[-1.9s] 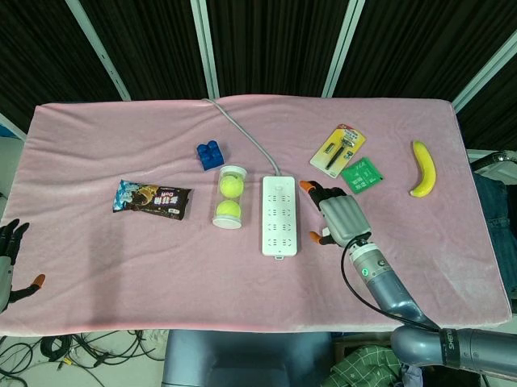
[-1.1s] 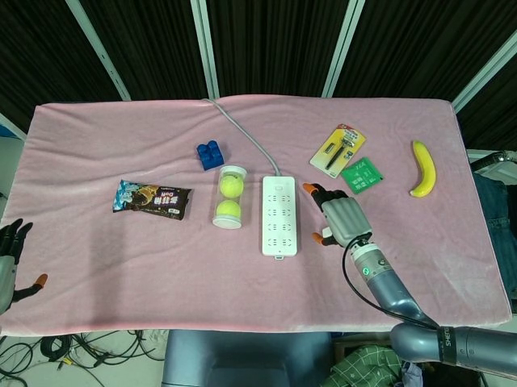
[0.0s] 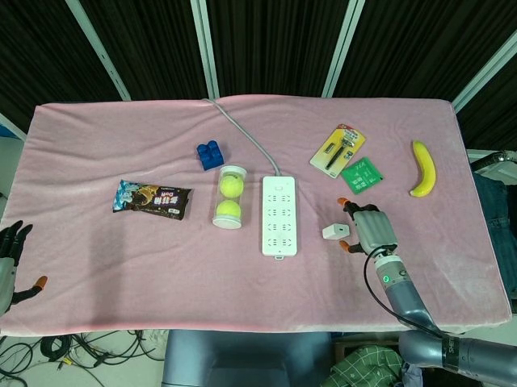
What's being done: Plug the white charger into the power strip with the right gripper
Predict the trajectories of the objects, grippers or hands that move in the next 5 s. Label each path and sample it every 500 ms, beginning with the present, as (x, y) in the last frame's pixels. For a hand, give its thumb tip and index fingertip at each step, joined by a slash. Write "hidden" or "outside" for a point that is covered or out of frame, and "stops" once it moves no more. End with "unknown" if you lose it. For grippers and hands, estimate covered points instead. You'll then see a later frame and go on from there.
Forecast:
white charger: (336, 231) (336, 231) (336, 231) (336, 231) (336, 231) (335, 231) (328, 230) (313, 228) (298, 232) stops
right robot hand: (340, 241)/(338, 200) (341, 242)/(340, 211) (337, 240)/(334, 215) (335, 239)/(333, 218) (334, 238)/(333, 221) (332, 237)/(332, 221) (325, 236)/(324, 220) (309, 235)/(307, 220) (293, 240)/(290, 225) stops

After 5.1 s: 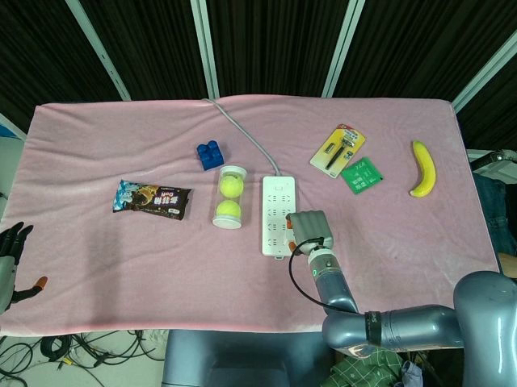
white charger: (296, 235) (294, 236) (297, 235) (297, 237) (297, 238) (294, 241) (292, 242) stops
right robot hand: (291, 243)/(289, 227) (288, 244)/(287, 229) (292, 243)/(291, 227) (291, 245)/(290, 230) (290, 246)/(289, 232) (288, 249)/(286, 235) (286, 250)/(283, 237) stops

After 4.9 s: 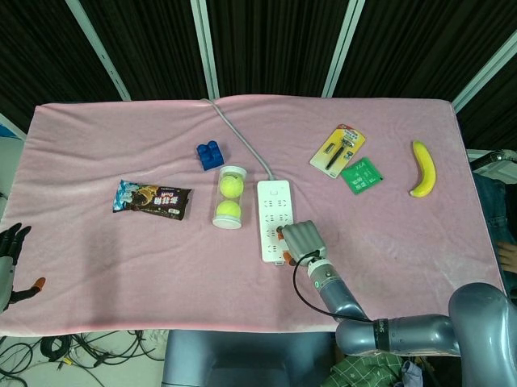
right robot hand: (284, 252)/(280, 239) (285, 253)/(281, 240) (286, 254)/(282, 241) (286, 253)/(281, 240) (290, 248)/(284, 234) (295, 242)/(289, 229) (291, 234)/(288, 230) (289, 236)/(288, 234) (289, 236)/(288, 234) (290, 235)/(289, 234) (295, 229)/(289, 201)

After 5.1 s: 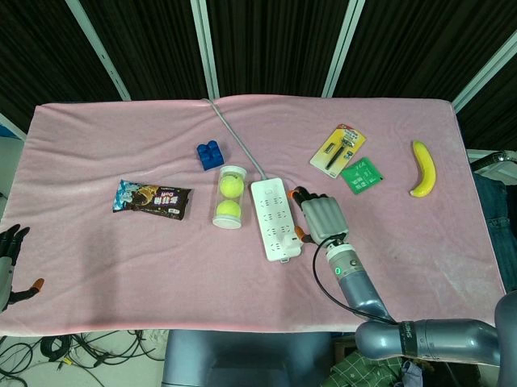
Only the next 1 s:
left robot hand: (43, 279)/(28, 227) (44, 277)/(31, 225) (53, 277)/(46, 226)
right robot hand: (296, 227)/(289, 194) (378, 239)/(376, 190) (420, 280)/(425, 235)

